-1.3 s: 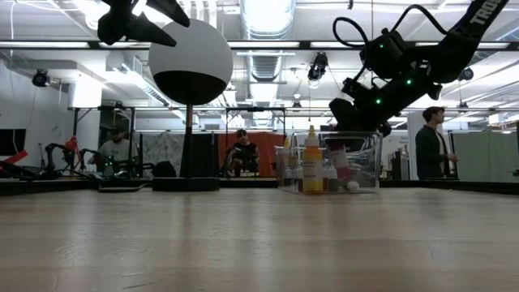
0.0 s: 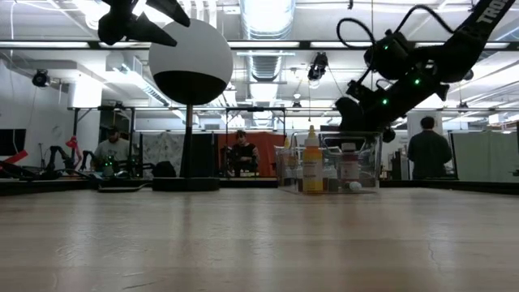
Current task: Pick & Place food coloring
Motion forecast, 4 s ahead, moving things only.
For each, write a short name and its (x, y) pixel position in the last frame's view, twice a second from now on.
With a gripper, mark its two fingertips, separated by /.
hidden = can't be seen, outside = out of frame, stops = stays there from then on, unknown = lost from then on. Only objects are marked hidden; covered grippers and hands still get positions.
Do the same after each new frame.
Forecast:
robot's left gripper: (172, 38)/(186, 22) (166, 19)/outside (148, 18)/outside (132, 47)/(132, 24) (128, 72)/(128, 52) (130, 88)/(129, 70) stops
robot's right gripper: (329, 147)/(338, 150) (338, 89)/(346, 95) (357, 51)/(362, 62) (368, 46)/(372, 61) (385, 48)/(380, 68) (394, 80)/(390, 95) (398, 86)/(394, 100) (399, 90)/(399, 104) (398, 100)/(398, 112)

